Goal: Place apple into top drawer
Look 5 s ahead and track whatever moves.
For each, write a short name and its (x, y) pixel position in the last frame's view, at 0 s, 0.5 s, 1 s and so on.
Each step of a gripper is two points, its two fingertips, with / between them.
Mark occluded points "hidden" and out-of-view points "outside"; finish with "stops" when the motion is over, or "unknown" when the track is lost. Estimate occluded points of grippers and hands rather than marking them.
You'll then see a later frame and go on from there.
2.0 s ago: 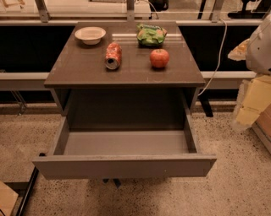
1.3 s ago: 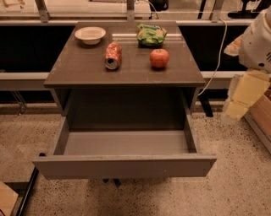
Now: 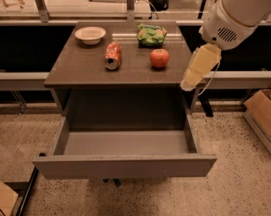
robot gripper: (185, 88)/(201, 32) (184, 85)/(200, 32) (182, 83)/(200, 32) (176, 82)/(201, 42) (171, 77)/(197, 46) (165, 74)/(189, 46) (159, 71)/(182, 46) (154, 69)/(176, 46) (149, 67)/(171, 46) (146, 67)/(165, 49) (145, 65)/(158, 50)

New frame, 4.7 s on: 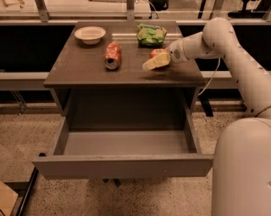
red apple: (159, 58) (157, 57) (157, 55) (159, 51) (163, 51) (162, 58) (151, 75) (142, 88) (139, 98) (138, 108) (138, 116)
robot gripper: (145, 67)/(163, 49) (145, 63)/(156, 50) (146, 60)/(153, 48) (149, 58)/(156, 44) (152, 59)/(159, 44) (151, 68)/(158, 51) (140, 86)/(147, 68) (132, 100)/(139, 81) (129, 109)/(136, 90) (128, 119)/(135, 101) (129, 125)/(135, 108)

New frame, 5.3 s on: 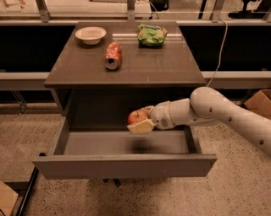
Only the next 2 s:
red apple: (138, 120) (135, 126) (132, 131) (133, 132) (138, 135)
robot gripper: (130, 129)/(135, 113) (127, 134)/(132, 119) (124, 139)/(130, 124) (123, 142)/(130, 123) (122, 148)/(134, 119)

